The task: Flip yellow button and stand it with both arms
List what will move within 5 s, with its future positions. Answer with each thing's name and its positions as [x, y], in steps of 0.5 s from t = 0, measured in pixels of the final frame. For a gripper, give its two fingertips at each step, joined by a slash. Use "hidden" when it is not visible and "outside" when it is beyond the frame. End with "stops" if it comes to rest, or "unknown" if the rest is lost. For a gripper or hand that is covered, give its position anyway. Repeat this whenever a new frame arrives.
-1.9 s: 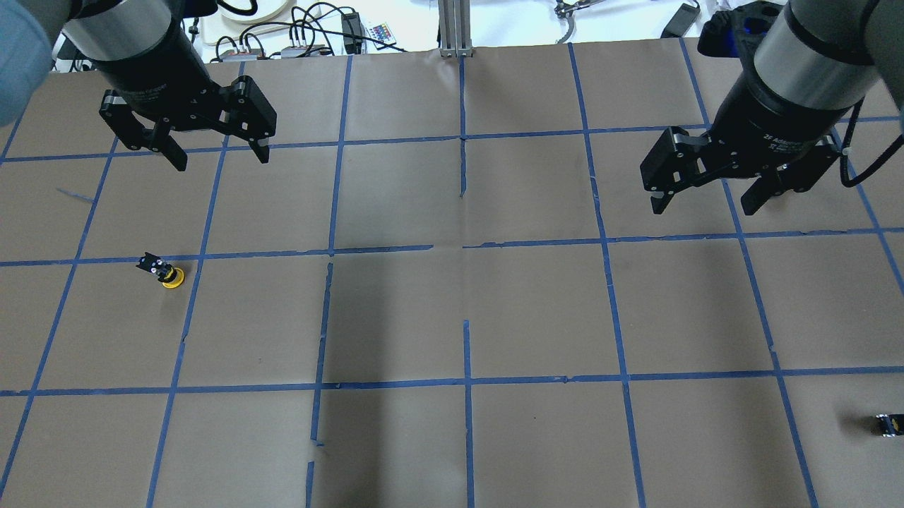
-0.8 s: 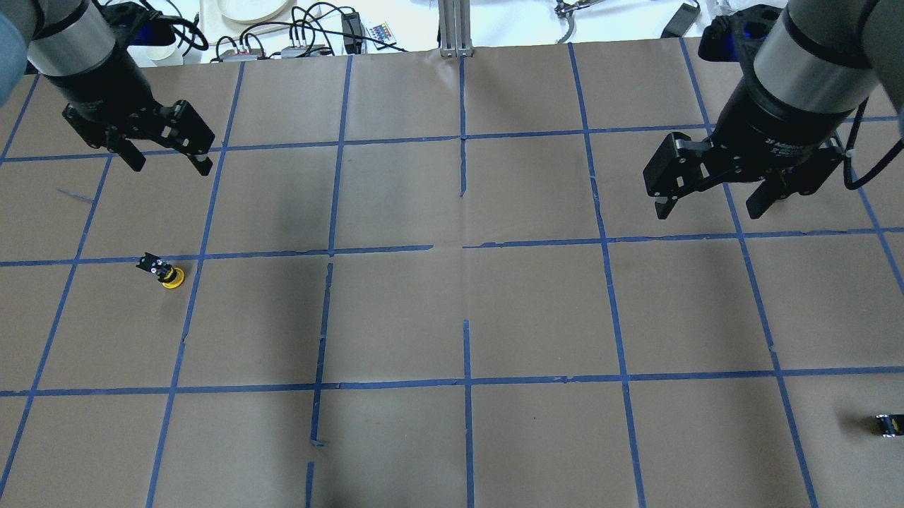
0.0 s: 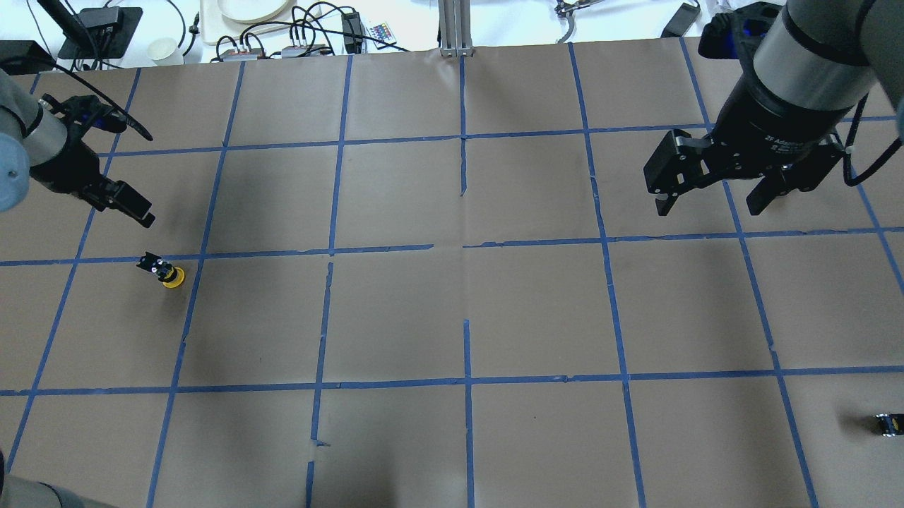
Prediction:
yellow push button: [162, 272] [162, 272] [162, 272] [162, 272] [162, 272] [162, 272] [164, 270] [165, 268] [176, 264] [227, 272] [322, 250]
robot's left gripper: [105, 208]/[148, 222] [129, 246]/[169, 262] [137, 256]/[175, 269] [143, 254]/[175, 266] [145, 254]/[172, 264] [143, 258]/[170, 268] [139, 260]/[166, 270] [144, 262]/[163, 269] [148, 254]/[166, 260] [201, 268]/[217, 268] [302, 254]/[312, 244]
robot's right gripper: [664, 210]/[749, 209] [664, 209]/[749, 209] [664, 210]/[748, 209] [663, 210]/[747, 210] [663, 212]/[747, 212] [665, 212]/[749, 212] [666, 212]/[750, 212] [666, 214]/[750, 213] [666, 215]/[751, 214] [667, 212]/[752, 214] [663, 186]/[740, 216]

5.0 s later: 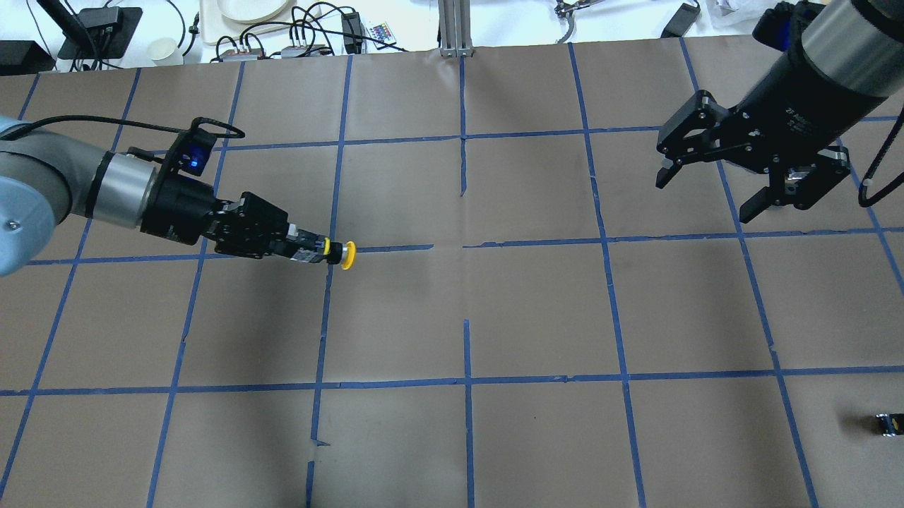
yellow push button: [323, 250] [431, 225] [480, 201] [494, 191] [499, 185] [500, 183] [500, 181] stops
robot's left gripper: [304, 253]/[314, 244] [412, 230]/[420, 213] [462, 213]/[467, 191] [477, 204]/[480, 180] [480, 201]/[483, 176] [480, 197]/[483, 171] [480, 196]/[483, 170] [481, 196]/[483, 171] [481, 197]/[484, 172] [481, 198]/[484, 172] [475, 206]/[479, 162]
robot's right gripper: [662, 185]/[739, 216] [610, 158]/[663, 220] [591, 136]/[622, 215] [566, 133]/[579, 211] [553, 139]/[563, 217] [544, 146]/[555, 225] [524, 143]/[534, 225] [518, 148]/[529, 228] [512, 166]/[516, 203] [513, 164]/[517, 200] [514, 160]/[518, 196]

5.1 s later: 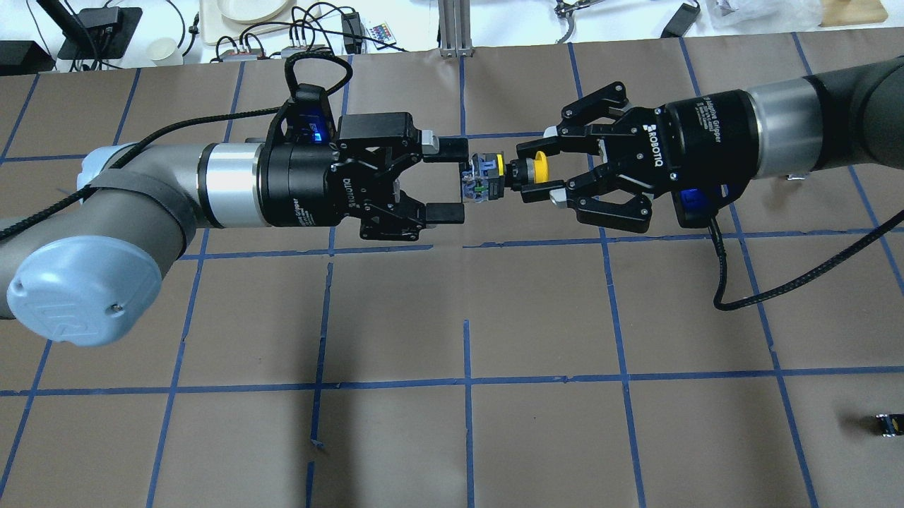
yellow push button: [504, 174] [560, 200] [639, 221] [702, 235] [758, 241] [811, 238] [854, 238] [862, 236] [857, 240] [852, 251] [860, 265]
robot's left gripper: [470, 208]/[475, 155] [425, 220]/[447, 167] [298, 256]/[341, 223] [198, 246]/[258, 230] [218, 159]/[285, 155] [229, 140]/[297, 134] [213, 153]/[281, 144] [186, 147]/[258, 143] stops
robot's right gripper: [515, 159]/[519, 195] [571, 178]/[582, 214] [641, 199]/[660, 231] [694, 219]/[721, 243] [751, 225]/[783, 239] [793, 218]/[825, 218] [854, 232]/[878, 223] [874, 235]/[889, 217] [863, 238]/[870, 219] [868, 256]/[868, 235] [875, 270]/[873, 249]

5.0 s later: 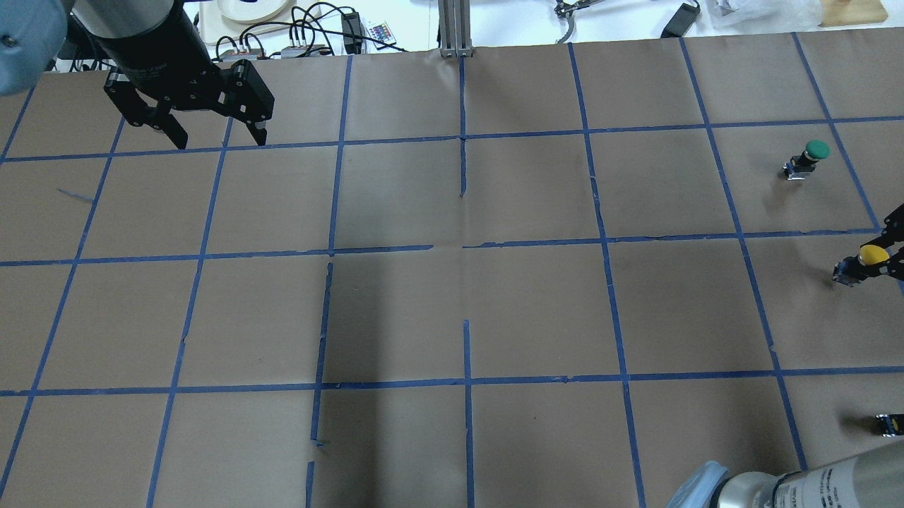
robot's right gripper: [874, 270]/[873, 249] [864, 268]/[860, 246] [863, 269]/[858, 242] [875, 272]/[869, 224] [889, 242]/outside [866, 227]/outside [803, 219]/[879, 233] [712, 199]/[792, 220] [657, 216]/[743, 235] [651, 237]/[736, 253] [651, 226]/[735, 242]

